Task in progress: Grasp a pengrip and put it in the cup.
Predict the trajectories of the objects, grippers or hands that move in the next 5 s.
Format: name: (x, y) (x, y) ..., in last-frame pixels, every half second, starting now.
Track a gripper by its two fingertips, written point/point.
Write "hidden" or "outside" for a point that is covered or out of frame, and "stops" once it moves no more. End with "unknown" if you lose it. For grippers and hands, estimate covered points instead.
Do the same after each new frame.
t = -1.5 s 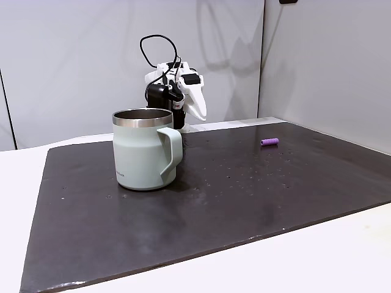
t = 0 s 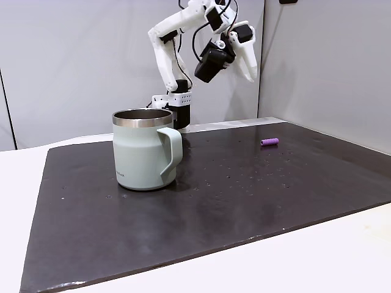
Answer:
purple pen grip: (269, 142) (269, 142) (269, 142) (269, 142) (270, 140) (271, 131) (272, 121) (275, 89) (260, 74) (213, 65) (174, 61)
white robot gripper: (255, 79)/(252, 82) (276, 95)/(262, 97) (280, 117)/(266, 115) (278, 140)/(264, 133) (276, 145)/(264, 137) (275, 134)/(267, 128) (274, 124)/(269, 120) (278, 90)/(272, 88) (262, 76)/(256, 74) (213, 66)/(211, 65) (174, 62)/(173, 61)

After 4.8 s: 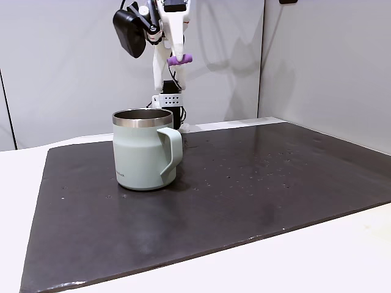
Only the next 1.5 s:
purple pen grip: (180, 60) (165, 62) (153, 64) hidden
white robot gripper: (180, 61)/(179, 60) (164, 64)/(164, 62) (151, 57)/(152, 64) (144, 20)/(152, 67)

